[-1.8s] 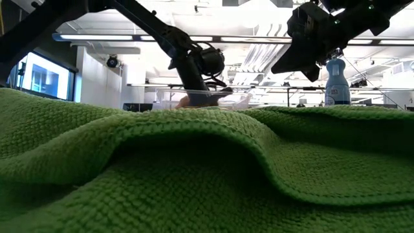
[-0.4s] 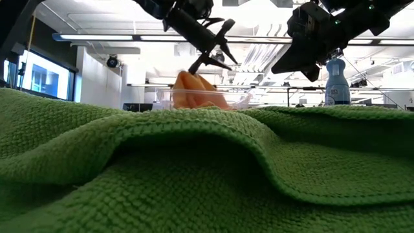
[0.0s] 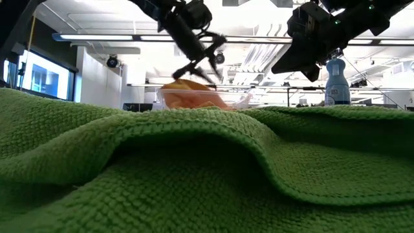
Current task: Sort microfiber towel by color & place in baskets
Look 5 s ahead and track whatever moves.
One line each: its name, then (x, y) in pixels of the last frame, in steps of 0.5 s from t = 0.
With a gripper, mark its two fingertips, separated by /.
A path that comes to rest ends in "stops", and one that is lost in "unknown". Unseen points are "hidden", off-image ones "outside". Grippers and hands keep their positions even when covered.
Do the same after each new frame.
orange microfiber towel: (193, 98) (193, 100) (193, 100) (193, 106) (193, 110) (195, 106) stops
robot's left gripper: (215, 83)/(220, 79) (205, 84)/(210, 82) (198, 93)/(204, 91) (208, 123)/(214, 121) (207, 123)/(213, 121) (208, 82)/(214, 79) (219, 42)/(221, 39) (197, 46)/(197, 46) (137, 35)/(137, 35) (100, 33)/(100, 33) (89, 28)/(89, 28)
robot's right gripper: (272, 71)/(272, 71) (271, 73)/(271, 73) (270, 73)/(271, 73) (270, 72)/(270, 73) (270, 72)/(270, 73) (271, 73)/(271, 74) (271, 73)/(271, 74) (265, 54)/(265, 54) (243, 47)/(243, 47) (214, 36)/(216, 41) (209, 93)/(212, 99)

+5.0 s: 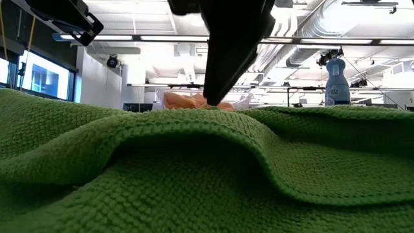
green microfiber towel: (207, 165) (208, 163) (191, 133) (251, 92) (312, 52) hidden hidden hidden hidden hidden hidden
robot's left gripper: (89, 28)/(89, 28) (89, 28)/(89, 28) (89, 28)/(89, 28) (89, 28)/(89, 28) (90, 26)/(90, 26) (91, 26)/(91, 26) (95, 20)/(95, 20) (98, 22)/(98, 22) (98, 22)/(98, 22) (99, 22)/(99, 22) (99, 27)/(99, 27)
robot's right gripper: (209, 93)/(212, 99) (204, 126)/(208, 127) (203, 19)/(203, 19) outside outside outside outside outside outside outside outside

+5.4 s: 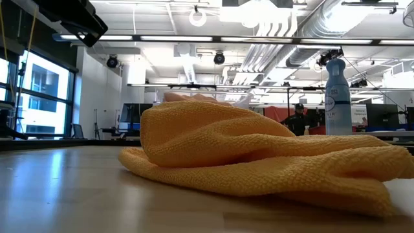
orange microfiber towel: (262, 159) (262, 159) (262, 159) (262, 159) (262, 159) (262, 159) (262, 159) (262, 159) (273, 159) (270, 158) (265, 158)
robot's left gripper: (100, 30)/(100, 30) (101, 31)/(101, 31) (101, 31)/(101, 31) (113, 24)/(113, 24) (126, 29)/(126, 29) (163, 47)/(163, 47) (162, 100)/(162, 100) (138, 142)/(138, 142) (137, 181)/(137, 181) (143, 161)/(144, 161) (154, 128)/(155, 128)
robot's right gripper: outside outside outside outside/(376, 3) (281, 30)/(281, 30) (299, 58)/(299, 58) (312, 62)/(312, 62) (316, 61)/(316, 61) stops

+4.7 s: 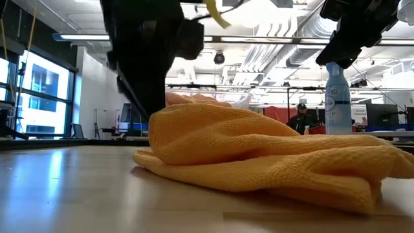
orange microfiber towel: (265, 157) (265, 158) (228, 149) (178, 98) (177, 54) (191, 30) (195, 44) (212, 50) (192, 61) (201, 85) (200, 91)
robot's left gripper: (157, 131)/(159, 129) (141, 155)/(140, 156) (128, 127)/(128, 127) outside outside outside outside outside outside (201, 32)/(201, 32) (213, 75)/(213, 75)
robot's right gripper: (316, 62)/(316, 62) (315, 61)/(315, 61) (314, 61)/(314, 61) (315, 61)/(315, 61) (315, 61)/(315, 61) (311, 63)/(311, 63) (303, 65)/(303, 65) (302, 65)/(302, 65) (302, 64)/(302, 64) (303, 67)/(303, 67) (304, 68)/(304, 68)

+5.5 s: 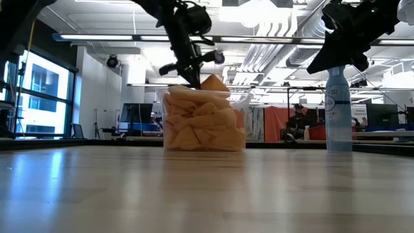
orange microfiber towel: (199, 96) (199, 104) (201, 110) (206, 110) (208, 106) (209, 102) stops
orange microfiber towel: (196, 109) (196, 114) (198, 119) (202, 119) (202, 116) stops
robot's left gripper: (197, 88)/(197, 88) (205, 115)/(205, 115) (208, 131)/(208, 131) (214, 128)/(217, 128) (214, 101)/(218, 100) (209, 58)/(213, 56) (211, 51)/(211, 51) (212, 43)/(212, 43) (150, 43)/(150, 43) (125, 54)/(125, 54) (112, 58)/(112, 58)
robot's right gripper: (307, 72)/(307, 72) (307, 72)/(307, 72) (308, 72)/(308, 72) (309, 74)/(309, 74) (312, 78)/(312, 78) (319, 85)/(319, 85) (326, 88)/(326, 88) (318, 76)/(318, 76) (316, 76)/(316, 76) (313, 76)/(313, 76) (312, 76)/(312, 76)

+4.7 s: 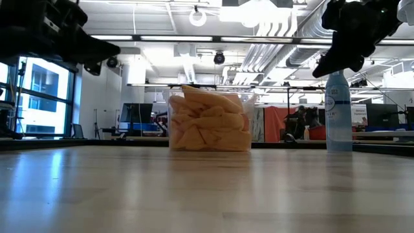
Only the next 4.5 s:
robot's left gripper: (120, 49)/(120, 49) (108, 58)/(108, 58) (103, 53)/(103, 53) (102, 56)/(102, 56) stops
robot's right gripper: (313, 76)/(313, 76) (312, 76)/(312, 76) (313, 77)/(313, 77) (313, 77)/(313, 77) (316, 74)/(316, 74) (323, 64)/(323, 64) (341, 51)/(341, 51) (333, 56)/(333, 56) (326, 61)/(326, 61) (325, 61)/(325, 61)

